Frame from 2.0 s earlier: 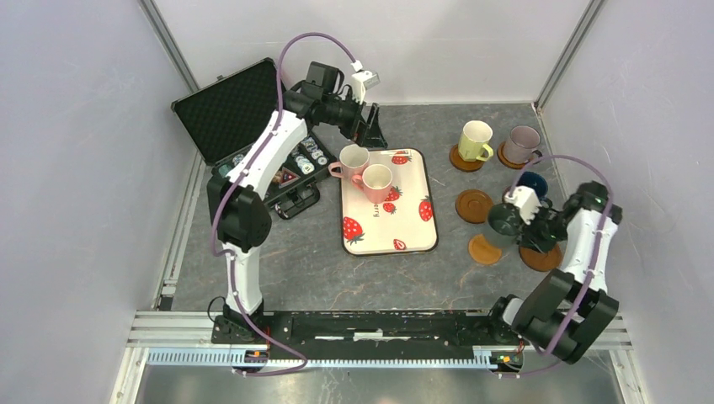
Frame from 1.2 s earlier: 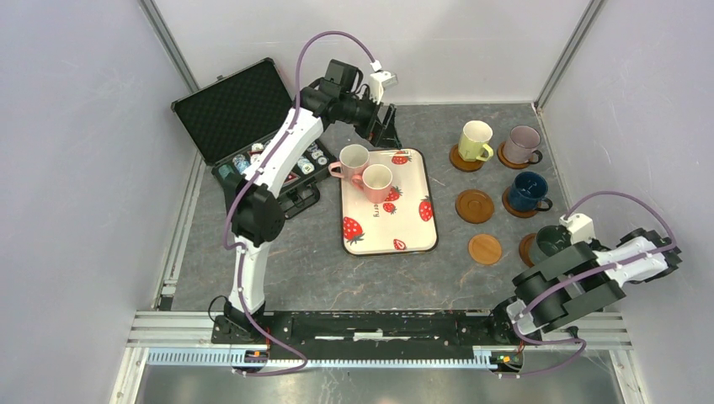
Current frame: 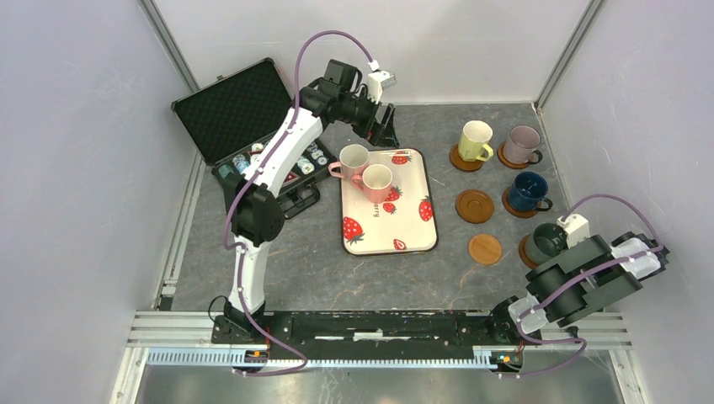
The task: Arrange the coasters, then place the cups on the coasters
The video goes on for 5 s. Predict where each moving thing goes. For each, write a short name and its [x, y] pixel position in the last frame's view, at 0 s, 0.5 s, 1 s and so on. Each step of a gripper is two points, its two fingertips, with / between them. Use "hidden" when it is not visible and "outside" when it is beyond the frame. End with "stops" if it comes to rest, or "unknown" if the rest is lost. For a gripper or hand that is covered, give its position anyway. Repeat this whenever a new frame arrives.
robot's left gripper: [382, 132]/[398, 145] [381, 135]/[398, 147] [378, 142]/[395, 154] [340, 146]/[359, 157] [333, 182]/[344, 202] [347, 171]/[355, 195] [352, 173]/[359, 197] [356, 182]/[360, 208] [363, 197]/[365, 221] [374, 206]/[379, 229] [381, 199]/[392, 221]
robot's right gripper: [559, 265]/[563, 262] [551, 270]/[574, 253] [552, 238]/[577, 215] [505, 187]/[524, 160] [465, 183]/[480, 158] [467, 189]/[482, 164] [469, 189]/[485, 164] [469, 188]/[486, 164] [468, 190]/[485, 165] stops

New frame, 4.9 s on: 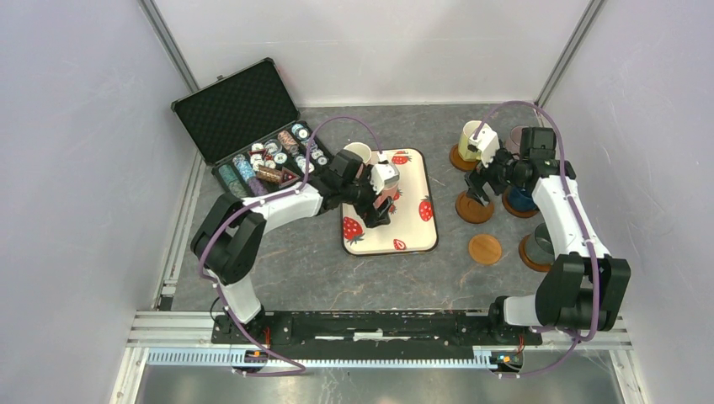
salmon pink mug: [384, 184] [384, 185] [385, 185] [387, 184] [389, 184] [389, 183] [389, 182] [388, 183] [437, 182] [476, 195] [482, 195]
robot's left gripper: [379, 199]/[390, 221] [369, 201]/[382, 222] [370, 206]/[370, 206] [385, 208]/[385, 208] [397, 197]/[400, 201] [337, 153]/[361, 169] [298, 150]/[328, 159] [295, 150]/[325, 160] [305, 150]/[333, 161] [317, 141]/[345, 153] [318, 140]/[345, 152]
robot's right gripper: [466, 193]/[484, 169] [465, 194]/[483, 171] [464, 194]/[483, 171] [464, 196]/[483, 173] [458, 196]/[476, 173] [416, 207]/[432, 183] [392, 203]/[407, 186] [397, 195]/[399, 193] [443, 198]/[446, 196] [484, 213]/[487, 211] [487, 211]/[490, 209]

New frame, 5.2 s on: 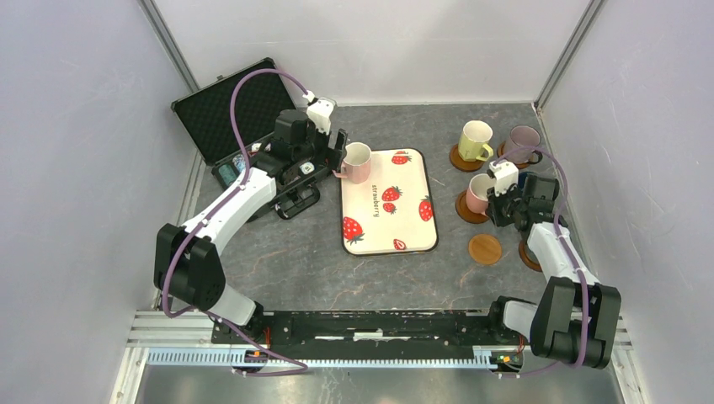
robot's left gripper: [318, 140]/[345, 152] [318, 140]/[345, 152] [321, 142]/[347, 155] [331, 155]/[351, 171] [333, 168]/[349, 182] [355, 177]/[368, 191] [360, 175]/[379, 188] [300, 148]/[327, 152] [283, 152]/[311, 154] [273, 155]/[302, 156] [273, 158]/[301, 158]
robot's right gripper: [487, 210]/[490, 209] [485, 212]/[489, 211] [477, 217]/[499, 207] [480, 201]/[506, 185] [480, 180]/[506, 164] [469, 172]/[494, 154] [449, 165]/[473, 145] [394, 181]/[415, 161] [357, 184]/[378, 167] [364, 181]/[377, 172] [374, 178]/[375, 177]

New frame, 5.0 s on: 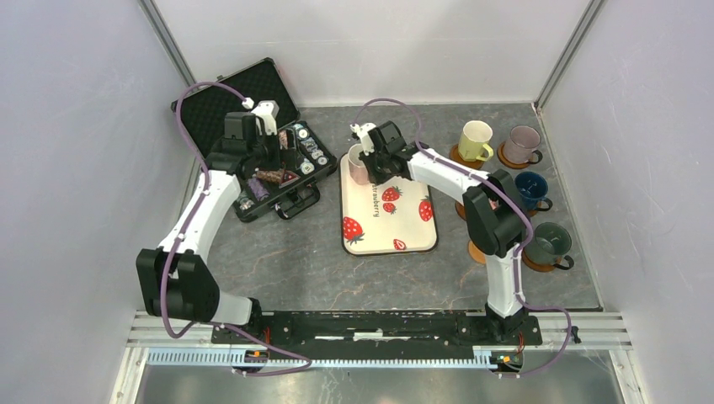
pale pink mug: [361, 164] [396, 181] [444, 214] [484, 236] [489, 238] stops
robot's left gripper: [273, 158]/[302, 158] [289, 147]/[315, 151] [317, 140]/[340, 150] [330, 135]/[353, 148] stops
robot's right gripper: [374, 178]/[376, 176] [407, 197]/[410, 194] [461, 227]/[463, 223] [503, 251]/[505, 247] [505, 250]/[507, 246] [504, 252]/[506, 248] [501, 259]/[503, 255] [502, 259]/[505, 256] [502, 260]/[504, 257] [497, 270]/[507, 257] [496, 283]/[509, 261]

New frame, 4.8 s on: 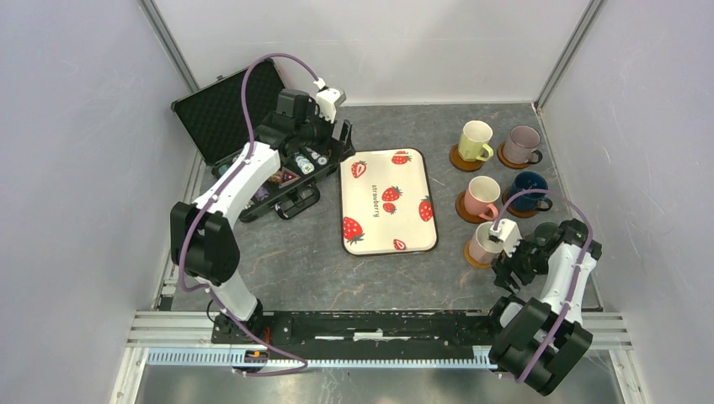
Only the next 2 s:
robot's left gripper: [332, 138]/[355, 151] [333, 142]/[355, 155] [332, 147]/[354, 160] [324, 130]/[348, 143] [266, 114]/[294, 117]
robot's right gripper: [494, 281]/[506, 261] [502, 280]/[519, 256] [514, 264]/[536, 237] [513, 195]/[538, 168] [458, 141]/[480, 117]

